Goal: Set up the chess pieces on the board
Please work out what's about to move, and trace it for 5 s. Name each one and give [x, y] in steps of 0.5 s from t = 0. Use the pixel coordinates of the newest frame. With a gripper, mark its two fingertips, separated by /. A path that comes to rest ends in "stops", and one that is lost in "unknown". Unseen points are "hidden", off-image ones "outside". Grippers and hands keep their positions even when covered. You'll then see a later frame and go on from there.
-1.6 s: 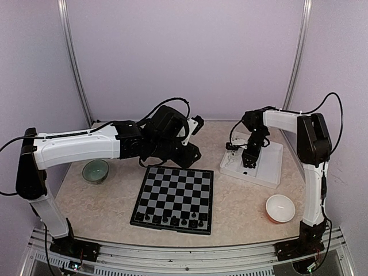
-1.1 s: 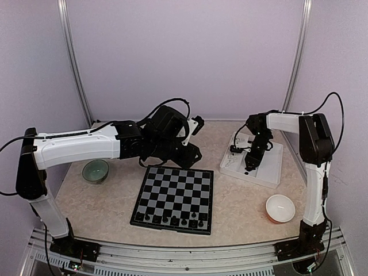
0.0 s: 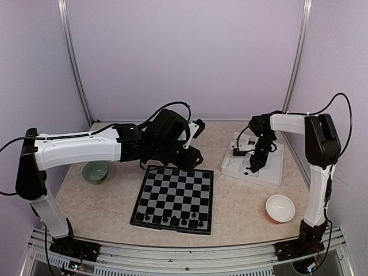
black pawn: [248, 168] [240, 163] [231, 158] [224, 154] [223, 154] [216, 155] [193, 170] hidden hidden hidden hidden
robot's left gripper: [193, 156]/[202, 161] [208, 149]/[216, 151] [220, 154]/[226, 153] [220, 151]/[224, 150] [221, 151]/[223, 150] [218, 152]/[219, 152] [189, 173]/[190, 173] [185, 202]/[186, 203] [185, 210]/[186, 210] [186, 211]/[189, 212] [187, 192]/[194, 197]
robot's right gripper: [254, 171]/[255, 169] [247, 152]/[247, 150] [227, 156]/[227, 155] [225, 160]/[225, 158] [225, 160]/[225, 158] [225, 160]/[225, 159] [227, 173]/[226, 171] [226, 172]/[226, 170] [226, 172]/[226, 170] [226, 172]/[226, 170] [225, 168]/[225, 166]

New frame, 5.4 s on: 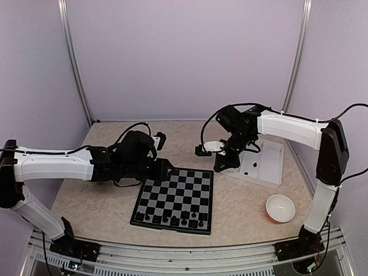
black pawn: [205, 188] [205, 188] [205, 188] [216, 185] [220, 188] [216, 191] [215, 192] [215, 192] [216, 191] [217, 190] [219, 187]
robot's left gripper: [166, 169]/[174, 170] [145, 163]/[153, 162] [140, 165]/[147, 164] [139, 168]/[146, 167] [143, 162]/[150, 161] [150, 154]/[158, 153] [153, 154]/[162, 154] [153, 155]/[162, 155] stops
robot's right gripper: [217, 171]/[216, 169] [213, 181]/[212, 179] [214, 181]/[212, 178] [213, 185]/[208, 178] [210, 172]/[207, 164] [225, 181]/[226, 175] [216, 187]/[219, 182] [213, 193]/[216, 187] [216, 192]/[219, 187] [217, 191]/[220, 185] [220, 188]/[222, 183]

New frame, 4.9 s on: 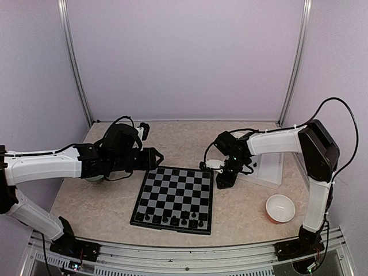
black pawn: [219, 187] [220, 186] [215, 173] [206, 168] [202, 168] [202, 168] [193, 168] [180, 183] hidden hidden hidden
robot's left gripper: [154, 158]/[162, 158] [155, 159]/[163, 159] [161, 160]/[169, 160] [186, 164]/[192, 162] [197, 168]/[201, 165] [201, 167]/[202, 166] [195, 168]/[195, 168] [177, 177]/[178, 178] [174, 201]/[175, 202] [177, 210]/[178, 211] [178, 211]/[179, 212]
robot's right gripper: [220, 188]/[222, 183] [221, 187]/[223, 183] [220, 182]/[221, 179] [206, 170]/[207, 167] [203, 172]/[203, 170] [203, 172]/[203, 169] [211, 176]/[211, 166] [240, 177]/[246, 156] [243, 173]/[246, 157] [243, 175]/[245, 160] [242, 177]/[243, 162]

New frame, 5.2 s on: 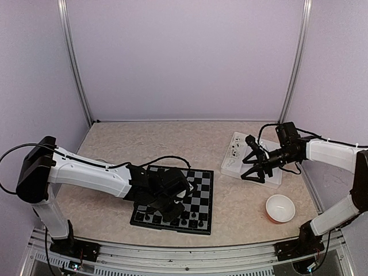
black pawn: hidden hidden [255, 164] [255, 164] [255, 164] [254, 164] [241, 157] [229, 149] [215, 158] [204, 172] hidden
robot's left gripper: [178, 211]/[179, 213] [178, 208]/[181, 212] [186, 156]/[194, 160] [184, 149]/[192, 152] [184, 152]/[192, 155] [183, 156]/[190, 159] [189, 155]/[196, 158] [200, 160]/[206, 162] [202, 154]/[207, 153] [175, 159]/[180, 156] [164, 156]/[169, 153]
robot's right gripper: [242, 177]/[243, 162] [242, 175]/[243, 160] [244, 140]/[250, 132] [251, 161]/[256, 156] [254, 165]/[258, 161] [254, 165]/[255, 164] [251, 159]/[252, 158] [230, 147]/[230, 147] [220, 156]/[220, 156] [204, 178]/[204, 176] [204, 186]/[204, 185]

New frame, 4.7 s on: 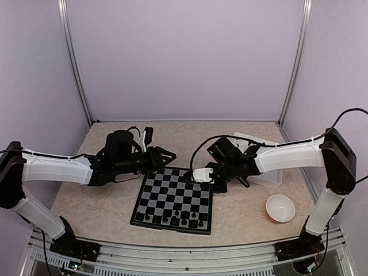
black pawn: hidden hidden hidden [204, 183] [204, 183] [204, 183] [203, 178] [199, 170] [197, 165] [197, 165] [187, 172]
robot's left gripper: [170, 160]/[175, 156] [162, 159]/[167, 155] [158, 156]/[164, 153] [164, 160]/[171, 157] [164, 162]/[171, 160] [163, 164]/[169, 162] [163, 165]/[170, 162] [175, 164]/[181, 161] [187, 167]/[191, 164] [195, 167]/[196, 165] [196, 168]/[197, 168]
robot's right gripper: [203, 186]/[203, 184] [202, 186]/[202, 184] [203, 191]/[203, 185] [208, 185]/[209, 174] [206, 185]/[208, 177] [203, 186]/[205, 179] [204, 183]/[205, 181] [201, 167]/[201, 164] [199, 168]/[199, 166] [199, 168]/[198, 166] [201, 173]/[200, 164]

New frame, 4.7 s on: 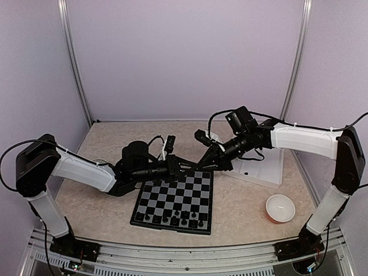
black pawn: [197, 166] [179, 177] hidden hidden hidden hidden hidden hidden hidden [167, 212] [167, 212]
robot's left gripper: [196, 167]/[197, 166] [184, 167]/[184, 167] [160, 194]/[161, 195] [162, 210]/[163, 211] [168, 207]/[169, 208] [168, 209]/[169, 209] [168, 209]/[169, 210] [168, 210]/[169, 211] [167, 209]/[170, 212] [167, 186]/[174, 192] [176, 130]/[185, 132]
robot's right gripper: [199, 169]/[199, 166] [218, 171]/[219, 159] [240, 158]/[248, 143] [238, 164]/[245, 149] [237, 164]/[244, 150] [236, 165]/[243, 150] [236, 165]/[243, 150] [235, 167]/[243, 150] [235, 168]/[243, 150] [246, 147]/[257, 131] [249, 145]/[255, 139]

